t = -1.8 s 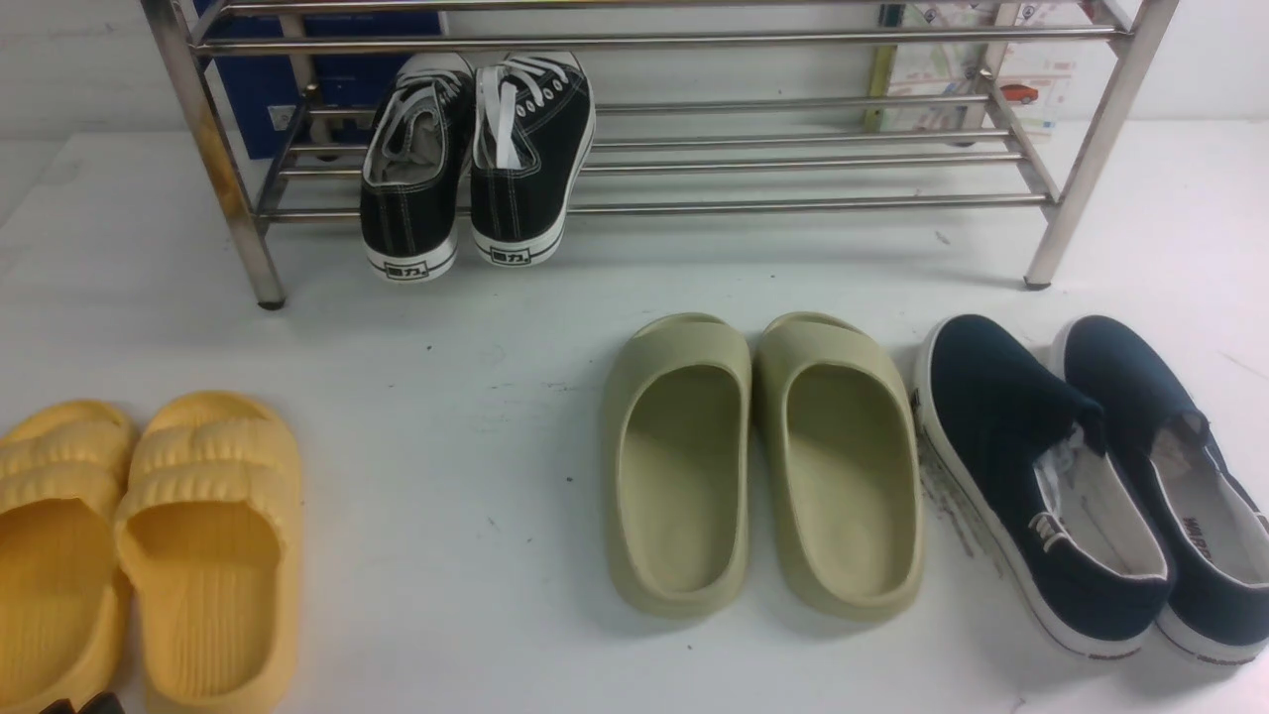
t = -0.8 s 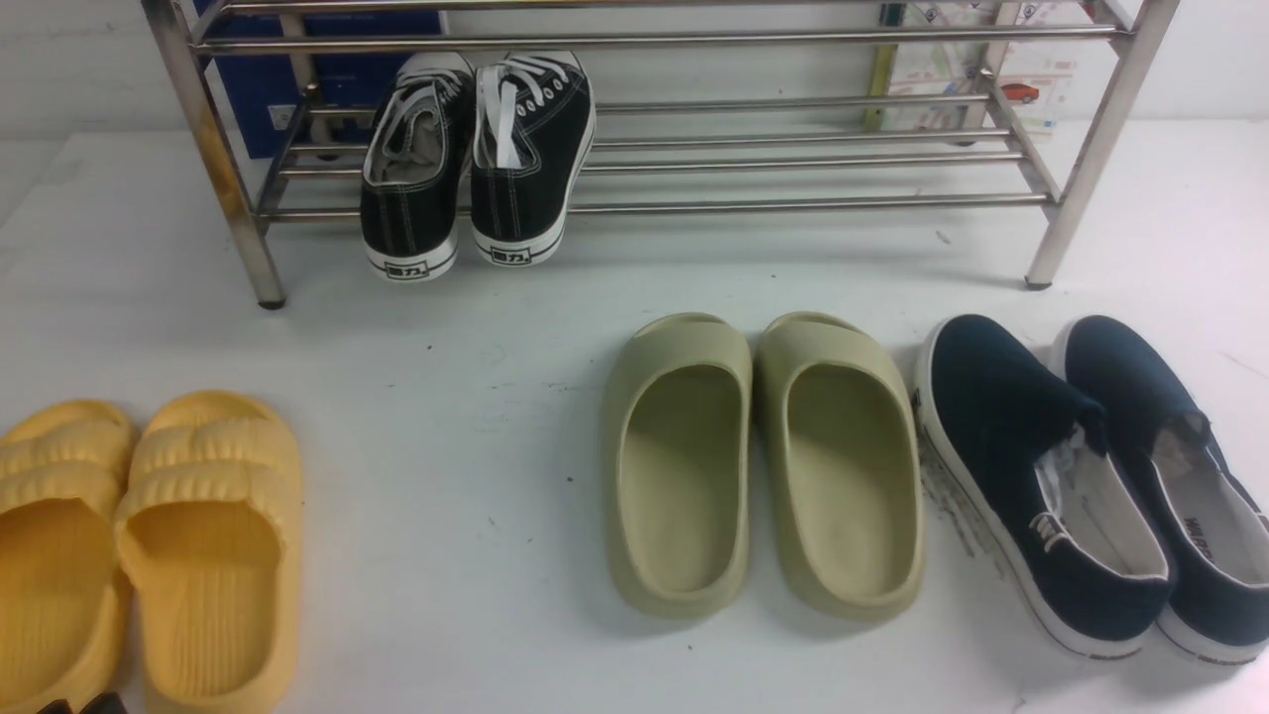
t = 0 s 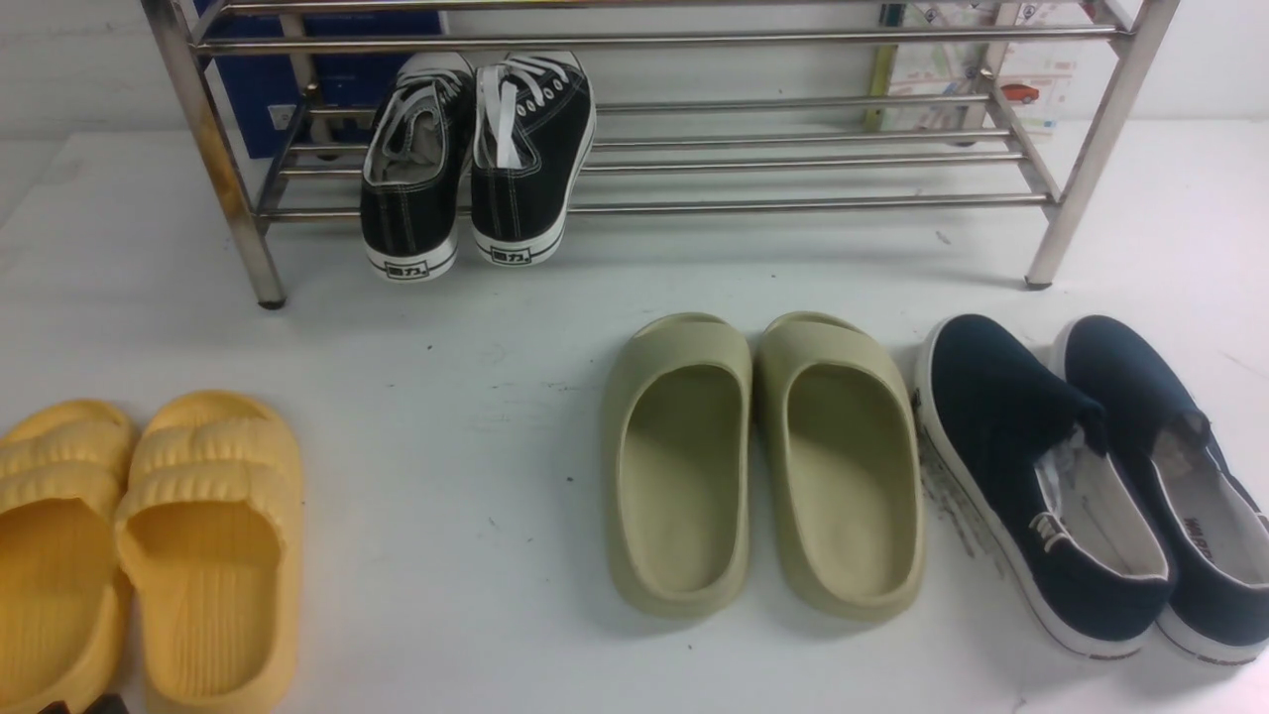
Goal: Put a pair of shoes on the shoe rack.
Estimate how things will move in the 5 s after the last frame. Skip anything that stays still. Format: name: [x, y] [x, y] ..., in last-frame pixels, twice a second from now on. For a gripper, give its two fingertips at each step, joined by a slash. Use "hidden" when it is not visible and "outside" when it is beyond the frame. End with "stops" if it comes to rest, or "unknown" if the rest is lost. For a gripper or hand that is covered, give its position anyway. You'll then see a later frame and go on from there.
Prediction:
navy slip-on shoe: [1041, 486] [992, 392] [943, 298] [879, 254] [850, 196] [832, 155] [816, 166] [815, 171] [809, 164] [800, 154] [799, 153]
robot's right gripper: outside [1035, 550]/[1102, 538] [978, 427]/[987, 426] [843, 291]/[850, 291] [820, 198]/[827, 198] [791, 203]/[798, 202] [781, 151]/[824, 143] [867, 215]/[882, 213] [858, 267]/[858, 267] [829, 216]/[830, 216] [862, 203]/[865, 203]

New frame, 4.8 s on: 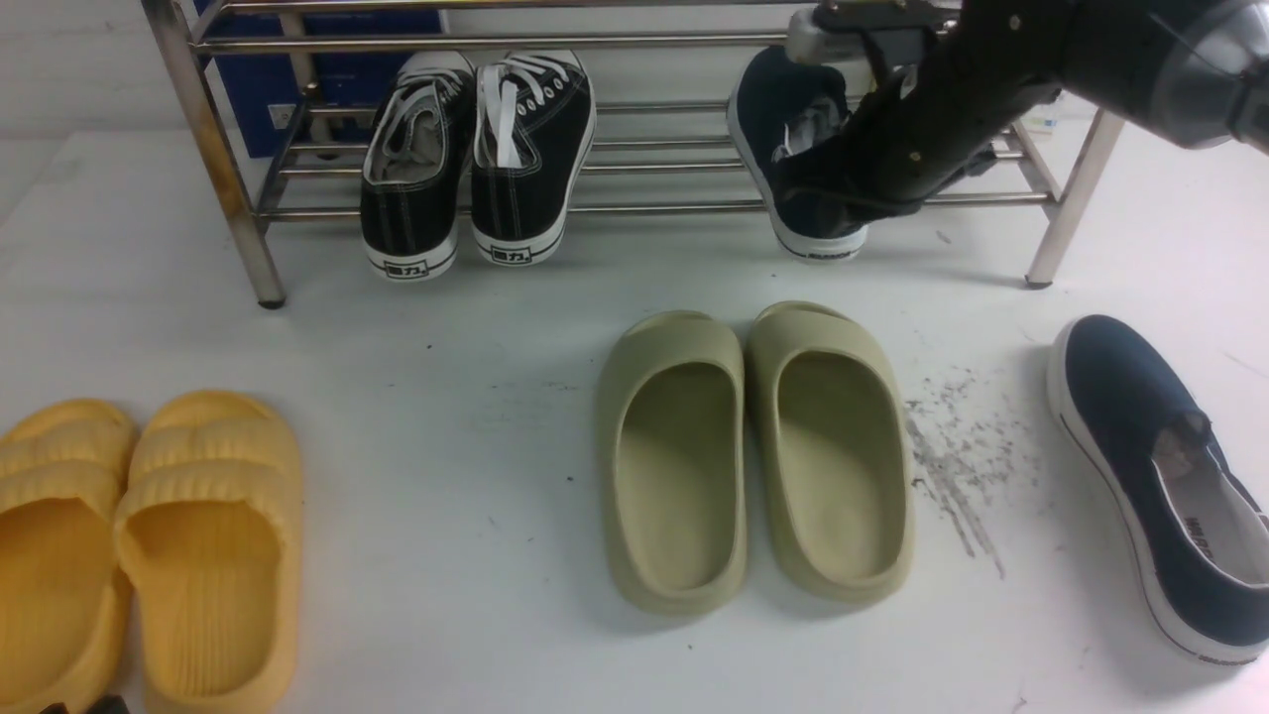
navy slip-on shoe: [1170, 486] [1170, 486] [1170, 486] [1167, 487] [1091, 337] [1008, 214] [950, 178] [930, 161] [914, 161] stops
robot's right gripper: [823, 221]/[825, 221] [1000, 168]/[1008, 167] [1192, 441]/[1219, 434] [1142, 551]/[1189, 548] [1095, 415]/[1100, 414] [982, 264]/[986, 264] [926, 225]/[930, 225] [900, 199]/[908, 198] [925, 140]/[977, 134] [1001, 306]/[1001, 306] [932, 266]/[932, 266]

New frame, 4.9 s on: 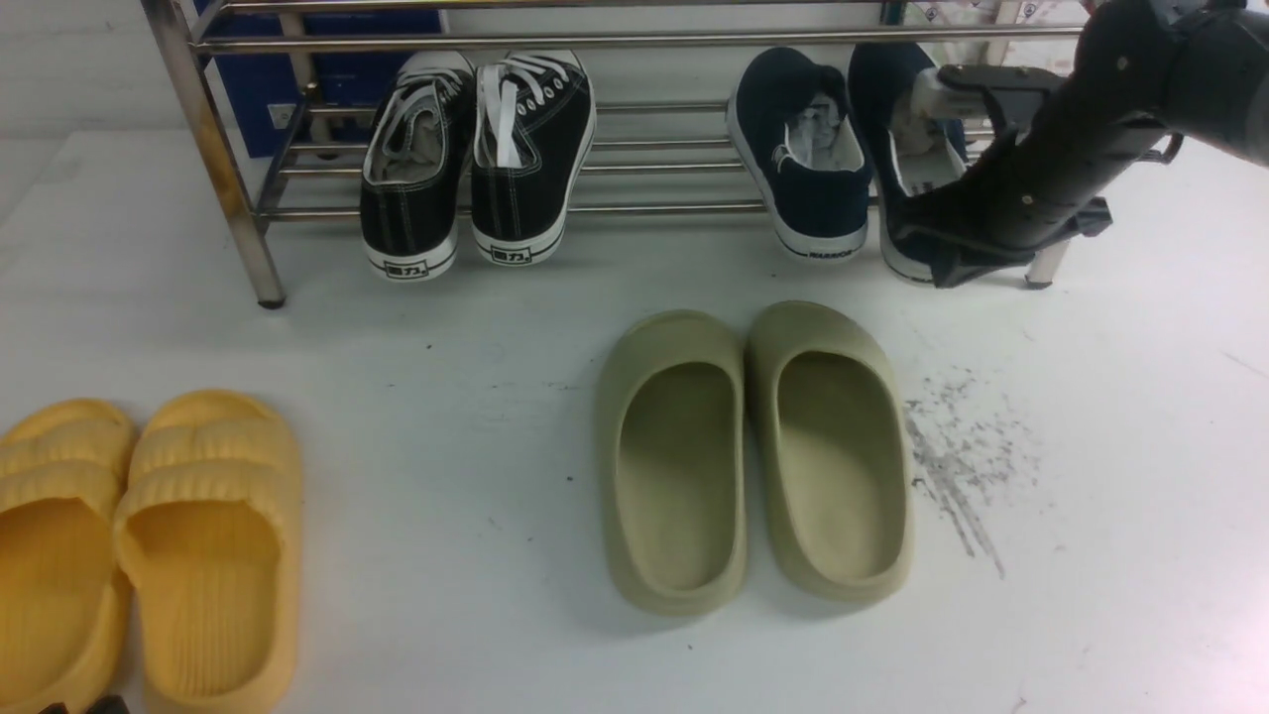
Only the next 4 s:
robot's right gripper: [938, 276]/[938, 276] [918, 221]/[919, 221] [981, 214]/[984, 214] [1147, 260]/[1153, 259] outside outside outside stops

